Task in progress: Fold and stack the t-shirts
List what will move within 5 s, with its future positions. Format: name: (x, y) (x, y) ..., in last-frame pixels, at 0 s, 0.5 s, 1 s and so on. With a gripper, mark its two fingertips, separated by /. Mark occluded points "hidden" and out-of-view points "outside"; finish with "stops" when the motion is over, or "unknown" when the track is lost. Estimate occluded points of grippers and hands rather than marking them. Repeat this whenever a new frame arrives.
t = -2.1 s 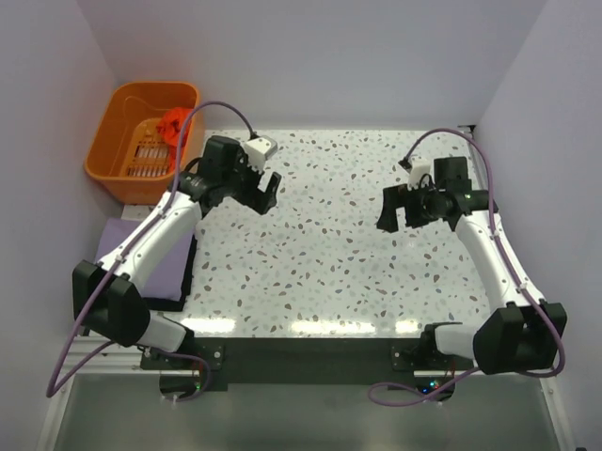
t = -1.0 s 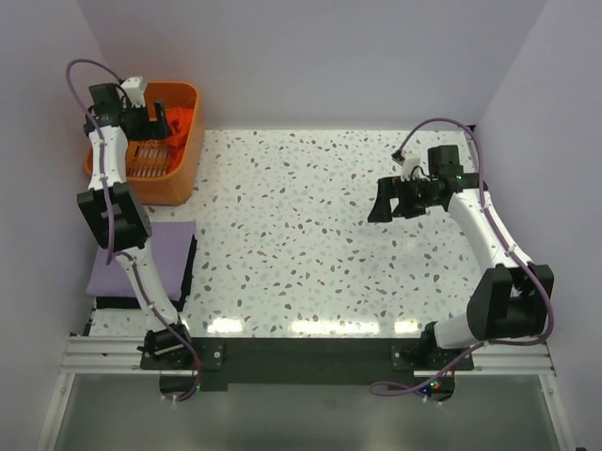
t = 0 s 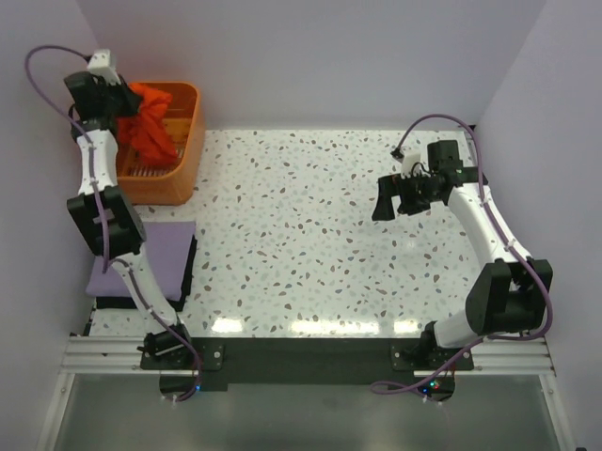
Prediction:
orange t-shirt: (148, 124) (208, 76) (349, 216) (349, 216) (349, 217) (343, 225) (313, 256) (310, 259) (310, 259) (310, 253) (307, 201)
robot's left gripper: (140, 98)/(142, 98) (214, 26)/(217, 27) (221, 147)/(241, 152) (285, 222)/(296, 232) (298, 236)/(310, 246) (284, 240)/(284, 240) (231, 253)/(238, 260) (284, 197)/(293, 207) (295, 216)/(304, 227) (302, 218)/(302, 218) (241, 129)/(241, 129)
robot's right gripper: (373, 218)/(397, 211) (373, 214)/(397, 208) (384, 214)/(409, 204) (393, 221)/(414, 214) (399, 215)/(408, 212) (414, 225)/(414, 225) (431, 253)/(431, 253) (425, 249)/(425, 249) (424, 249)/(424, 249) (424, 248)/(424, 248) (433, 183)/(433, 183)

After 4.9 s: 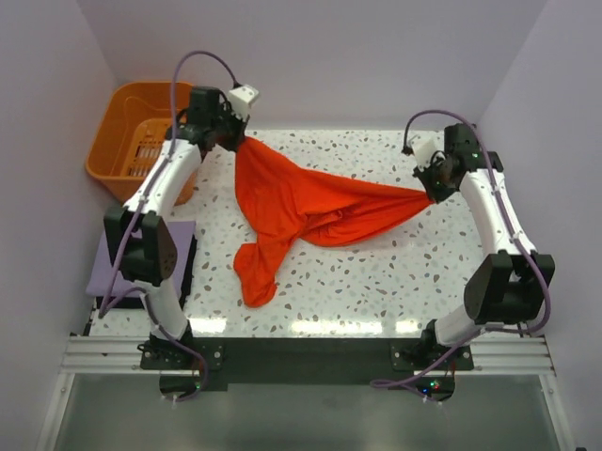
orange t-shirt: (306, 209) (319, 147) (327, 137) (326, 203) (325, 261) (327, 250) (329, 245) stops
robot's left gripper: (246, 140)/(246, 140) (202, 76)/(202, 76) (123, 74)/(123, 74) (132, 65)/(132, 65) (248, 156)/(248, 156) (267, 144)/(267, 144) (253, 136)/(267, 148) (244, 226)/(253, 234) (223, 244)/(230, 250) (234, 240)/(239, 247) (234, 271)/(238, 276)
robot's right gripper: (430, 198)/(430, 198) (462, 116)/(462, 116) (545, 100)/(545, 100) (520, 89)/(520, 89) (424, 175)/(424, 175) (417, 169)/(417, 169) (413, 173)/(430, 157) (420, 224)/(427, 216) (419, 265)/(425, 258) (416, 257)/(421, 251) (427, 269)/(430, 265)

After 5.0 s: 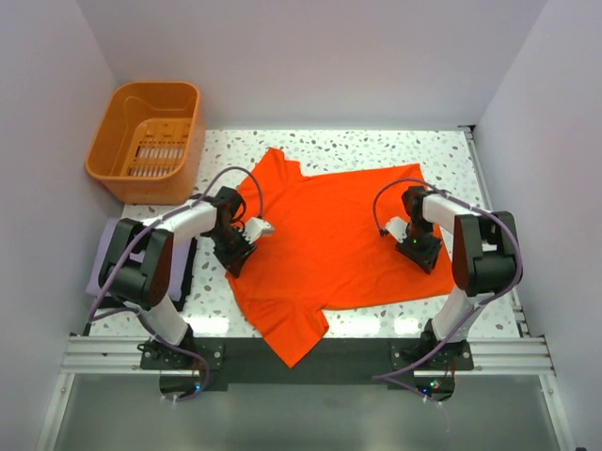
orange t-shirt: (329, 244) (321, 246) (321, 246) (321, 246) (321, 246) (321, 246) (321, 246) (321, 244) (321, 245) (322, 251) (322, 262)
robot's left gripper: (233, 271)/(237, 276) (218, 248)/(224, 256) (246, 149)/(257, 159) (252, 146)/(265, 154) (253, 150)/(266, 157) (257, 156)/(270, 163) (270, 152)/(279, 158) (272, 153)/(272, 153) (263, 138)/(263, 138) (252, 165)/(252, 165) (254, 202)/(254, 202)
robot's right gripper: (427, 273)/(431, 268) (418, 293)/(421, 288) (410, 190)/(417, 185) (416, 182)/(427, 178) (415, 184)/(425, 180) (418, 181)/(418, 181) (418, 181)/(418, 181) (418, 181)/(418, 181) (422, 174)/(422, 174) (427, 188)/(427, 188) (425, 203)/(425, 203)

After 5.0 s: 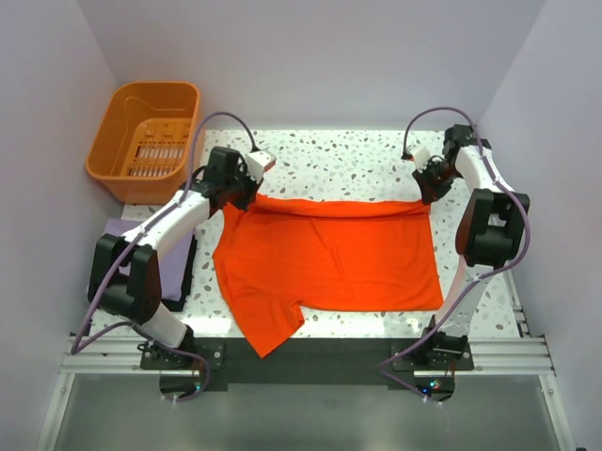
robot's left gripper: (254, 199)/(254, 199) (248, 216)/(248, 216) (249, 219)/(249, 219) (249, 213)/(257, 221) (258, 210)/(266, 217) (262, 216)/(269, 222) (266, 224)/(267, 224) (278, 248)/(279, 250) (261, 221)/(264, 225) (244, 208)/(251, 212) (237, 189)/(248, 193)
robot's right gripper: (425, 203)/(425, 203) (426, 211)/(426, 211) (427, 220)/(427, 220) (428, 220)/(432, 214) (424, 225)/(429, 219) (424, 234)/(428, 229) (425, 233)/(427, 231) (426, 232)/(426, 231) (429, 232)/(429, 232) (433, 236)/(437, 228) (425, 207)/(433, 201)

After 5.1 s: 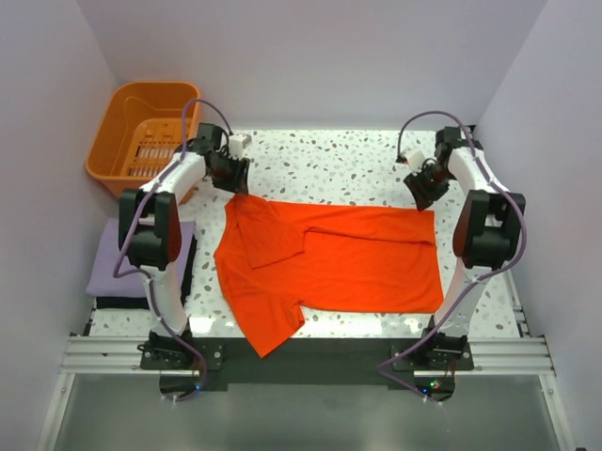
robot's left gripper: (237, 191)/(248, 194) (242, 206)/(245, 207) (244, 208)/(244, 208) (240, 212)/(240, 212) (240, 212)/(240, 212) (235, 212)/(235, 212) (234, 214)/(234, 214) (231, 211)/(231, 211) (223, 215)/(229, 217) (258, 255)/(261, 263) (253, 264)/(256, 272)
robot's right gripper: (419, 210)/(426, 204) (417, 218)/(423, 212) (429, 229)/(435, 221) (423, 244)/(428, 235) (428, 230)/(428, 229) (431, 218)/(431, 218) (428, 238)/(428, 238) (428, 234)/(428, 234) (428, 231)/(428, 231) stops

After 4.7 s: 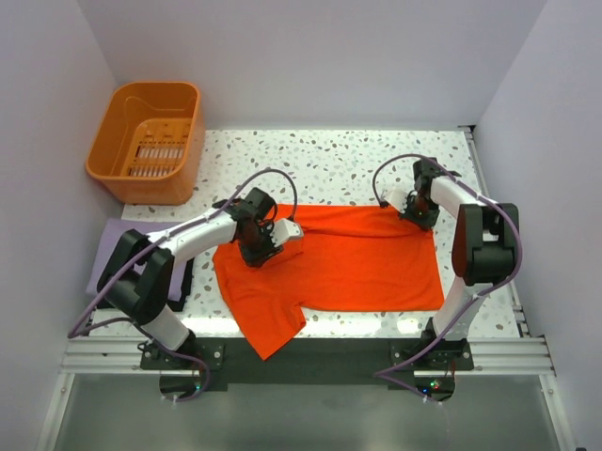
orange t-shirt: (322, 264) (322, 264) (322, 264) (322, 264) (322, 264) (322, 264) (319, 246) (319, 234) stops
robot's left gripper: (257, 258)/(260, 266) (252, 263)/(254, 271) (254, 267)/(254, 267) (266, 268)/(266, 268) (261, 268)/(263, 274) (244, 230)/(249, 233) (238, 222)/(242, 223) (237, 195)/(247, 205) (243, 255)/(247, 270) (242, 256)/(246, 271) (248, 274)/(251, 290)
robot's right gripper: (424, 229)/(424, 229) (424, 230)/(424, 230) (424, 229)/(424, 229) (424, 229)/(424, 229) (424, 231)/(425, 230) (415, 206)/(419, 201) (414, 225)/(416, 223) (407, 208)/(417, 196) (422, 276)/(426, 266) (424, 282)/(426, 276) (427, 276)/(427, 276)

